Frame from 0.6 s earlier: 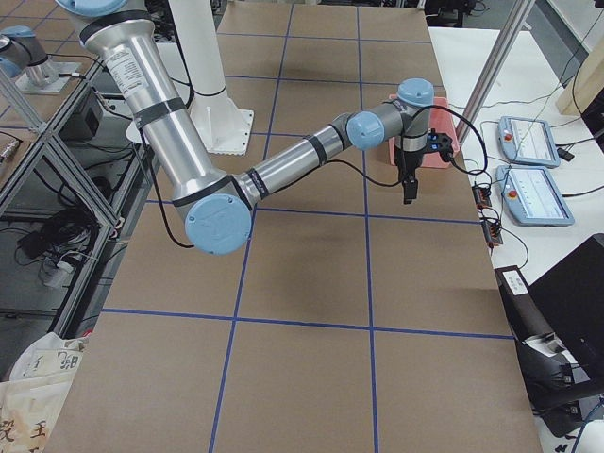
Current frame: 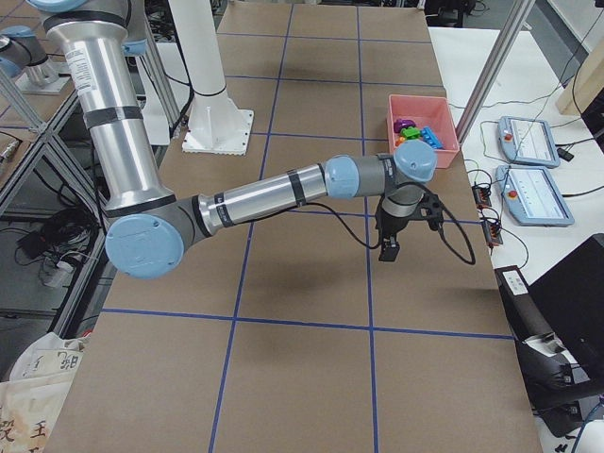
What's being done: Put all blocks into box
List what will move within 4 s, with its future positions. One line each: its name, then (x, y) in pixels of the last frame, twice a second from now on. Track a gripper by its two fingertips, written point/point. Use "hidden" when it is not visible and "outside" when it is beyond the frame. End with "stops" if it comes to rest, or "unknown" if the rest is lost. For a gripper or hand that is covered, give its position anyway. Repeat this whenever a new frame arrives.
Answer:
robot's right gripper: (379, 230)/(383, 259) (343, 264)/(345, 297) (324, 285)/(325, 319) (321, 276)/(320, 310) (320, 268)/(318, 302) stops

